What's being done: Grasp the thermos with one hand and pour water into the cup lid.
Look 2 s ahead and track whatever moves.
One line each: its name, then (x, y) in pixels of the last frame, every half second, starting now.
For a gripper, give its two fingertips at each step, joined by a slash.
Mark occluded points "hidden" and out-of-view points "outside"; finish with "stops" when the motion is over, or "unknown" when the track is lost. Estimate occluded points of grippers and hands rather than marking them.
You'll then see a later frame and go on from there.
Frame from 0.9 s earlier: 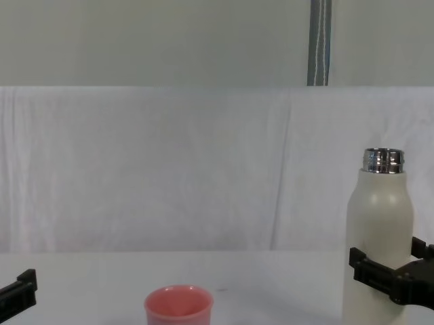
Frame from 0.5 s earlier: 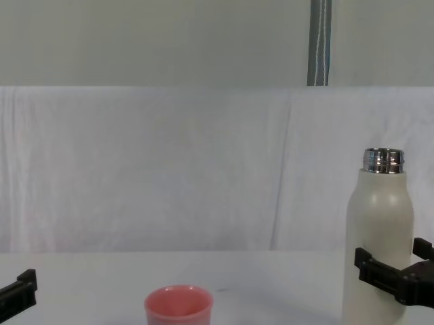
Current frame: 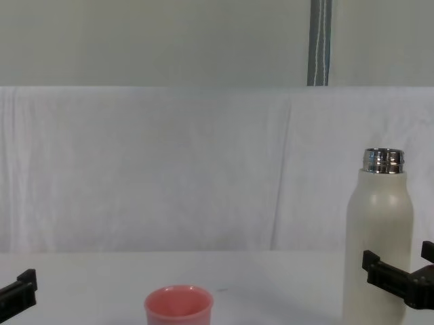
robot's right gripper: (364, 251)/(420, 245) (372, 260)/(430, 256) (387, 275)/outside (386, 281)/outside (386, 281)/outside

